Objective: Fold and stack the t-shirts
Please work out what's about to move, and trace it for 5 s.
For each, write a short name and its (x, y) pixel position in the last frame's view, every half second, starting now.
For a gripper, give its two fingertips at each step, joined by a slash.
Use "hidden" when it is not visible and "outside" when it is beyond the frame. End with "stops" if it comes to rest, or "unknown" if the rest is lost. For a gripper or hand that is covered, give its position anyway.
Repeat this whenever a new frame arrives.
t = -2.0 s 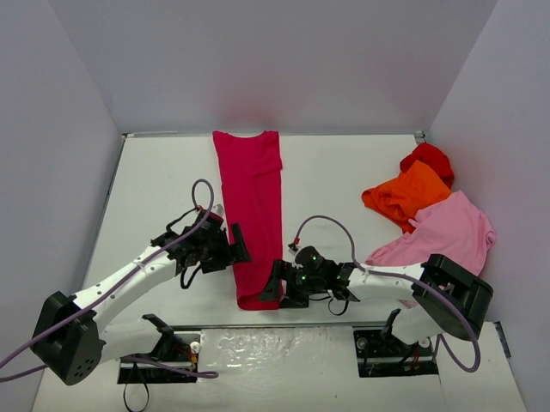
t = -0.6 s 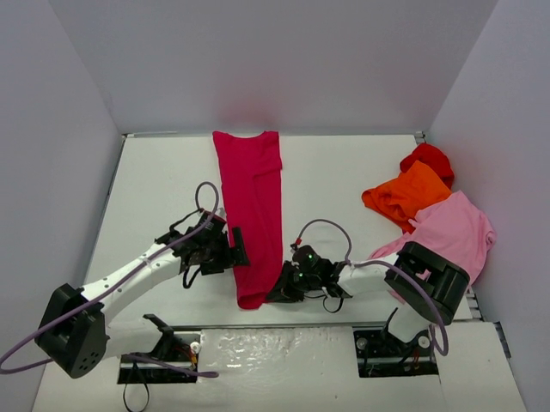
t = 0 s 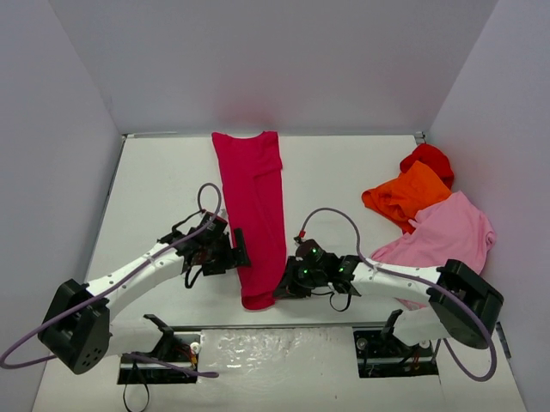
crimson t-shirt: (254, 212) (253, 203) (254, 195) (252, 184) (252, 178) (252, 174) (252, 173) (252, 173) (255, 179) (264, 213) (269, 245)
robot's left gripper: (226, 270)/(248, 265) (227, 270)/(249, 264) (210, 264)/(236, 257) (206, 275)/(234, 267) (208, 275)/(236, 268) (210, 280)/(237, 273) (212, 280)/(239, 272) (209, 276)/(237, 269) (194, 254)/(224, 247) (177, 254)/(209, 247) (181, 260)/(212, 253)
robot's right gripper: (274, 296)/(274, 296) (267, 276)/(267, 276) (269, 235)/(269, 235) (250, 192)/(250, 192) (260, 181)/(260, 181) (255, 152)/(256, 153) (268, 156)/(273, 158) (259, 172)/(259, 172) (271, 205)/(271, 205) (273, 263)/(273, 263) (289, 290)/(289, 290)

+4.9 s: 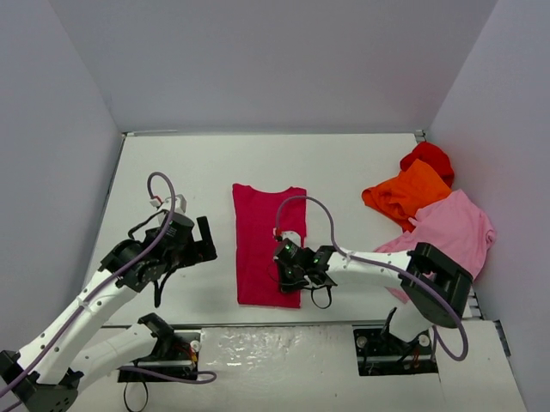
crimson t-shirt: (269, 245) (270, 246) (270, 247) (271, 248) (271, 248) (270, 247) (271, 248) (277, 258) (281, 262) stops
robot's left gripper: (180, 257)/(212, 250) (181, 259)/(213, 252) (184, 260)/(215, 254) (187, 263)/(218, 257) (188, 264)/(219, 258) (187, 264)/(218, 258) (188, 264)/(219, 258) (193, 264)/(223, 258) (230, 249)/(258, 246) (272, 229)/(291, 230) (280, 246)/(280, 246)
robot's right gripper: (281, 291)/(281, 291) (283, 263)/(301, 262) (307, 308)/(321, 311) (303, 307)/(315, 313) (290, 303)/(301, 310) (295, 302)/(298, 304) (294, 294)/(294, 294) (298, 296)/(298, 296) stops

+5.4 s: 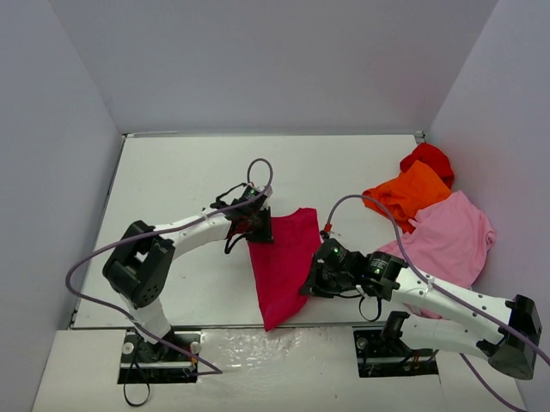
crimson t-shirt: (282, 261) (282, 259) (285, 259) (287, 251) (292, 235) (288, 236) (273, 225) (267, 224) (260, 223) (253, 221) (253, 221)
robot's left gripper: (273, 242)/(273, 242) (276, 240)/(276, 240) (278, 252)/(278, 252) (279, 252)/(279, 252) (278, 253)/(278, 253) (278, 253)/(278, 253) (241, 229)/(241, 229) (177, 236)/(177, 236) (182, 250)/(182, 250) (186, 252)/(186, 252) (192, 252)/(192, 252)
robot's right gripper: (302, 292)/(302, 292) (304, 289)/(304, 289) (303, 289)/(303, 289) (293, 248)/(293, 248) (316, 208)/(316, 208) (295, 203)/(295, 203) (288, 188)/(288, 188) (261, 194)/(261, 194) (244, 197)/(244, 197) (237, 189)/(252, 187) (230, 214)/(245, 209)

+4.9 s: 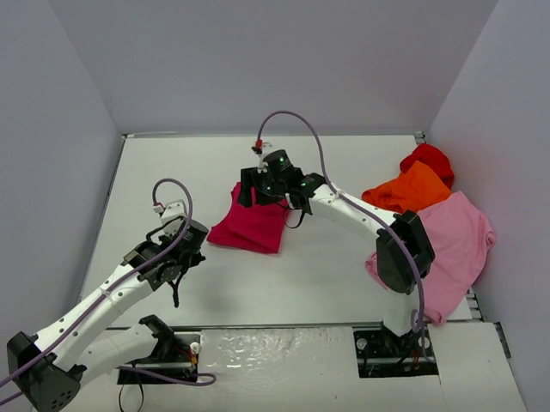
crimson t-shirt: (253, 221) (253, 221) (253, 221) (252, 221) (244, 226) (232, 234) (230, 235) (232, 234) (245, 242) (273, 271) (275, 276)
robot's left gripper: (191, 252)/(191, 252) (192, 252)/(192, 252) (189, 254)/(189, 254) (187, 257)/(187, 257) (187, 257)/(187, 257) (189, 257)/(189, 257) (197, 253)/(197, 253) (220, 242)/(220, 242) (221, 241)/(221, 241) (214, 243)/(214, 243) (206, 244)/(206, 244)
robot's right gripper: (238, 201)/(253, 197) (225, 229)/(239, 223) (231, 224)/(239, 221) (234, 223)/(234, 223) (221, 214)/(221, 214) (190, 231)/(201, 226) (238, 209)/(238, 209) (247, 229)/(247, 229) (266, 248)/(266, 248) (294, 282)/(294, 282) (274, 245)/(288, 244)

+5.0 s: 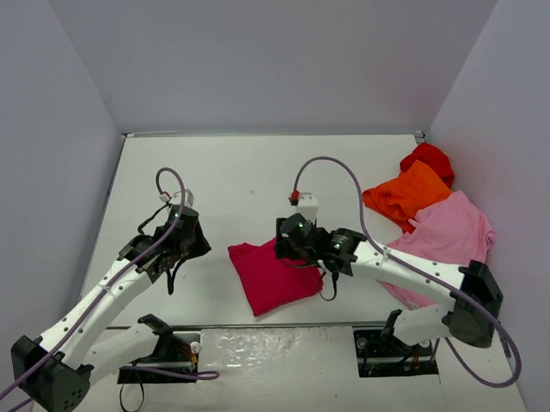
crimson t-shirt: (275, 276) (276, 276) (283, 268) (289, 260) (290, 258) (290, 258) (278, 254) (280, 253) (294, 258) stops
robot's left gripper: (206, 244)/(206, 244) (203, 249)/(203, 249) (202, 251)/(202, 251) (206, 253)/(206, 253) (205, 253)/(205, 253) (232, 249)/(232, 249) (284, 217)/(284, 217) (298, 215)/(298, 215) (237, 196)/(266, 193) (187, 238)/(216, 233) (248, 256)/(255, 255)
robot's right gripper: (277, 248)/(291, 246) (273, 253)/(280, 251) (288, 239)/(288, 239) (302, 240)/(303, 240) (298, 228)/(314, 227) (298, 253)/(298, 253) (283, 258)/(283, 258) (279, 255)/(279, 255) (279, 217)/(309, 215) (303, 213)/(334, 213) (324, 230)/(325, 230)

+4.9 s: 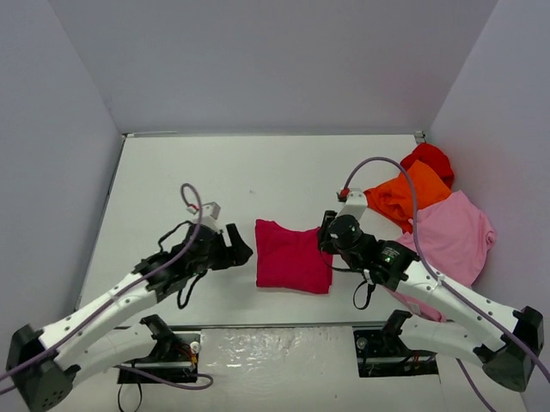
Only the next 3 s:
crimson t-shirt: (294, 258) (294, 258) (294, 258) (294, 258) (304, 255) stops
robot's left gripper: (230, 253)/(249, 251) (271, 241)/(271, 241) (289, 236)/(289, 236) (297, 241)/(297, 241) (278, 242)/(278, 242) (251, 244)/(274, 244) (226, 229)/(254, 229)
robot's right gripper: (319, 232)/(325, 232) (330, 238)/(330, 238) (315, 230)/(315, 230) (308, 241)/(308, 241) (325, 237)/(325, 237) (323, 205)/(340, 210) (322, 200)/(339, 205)

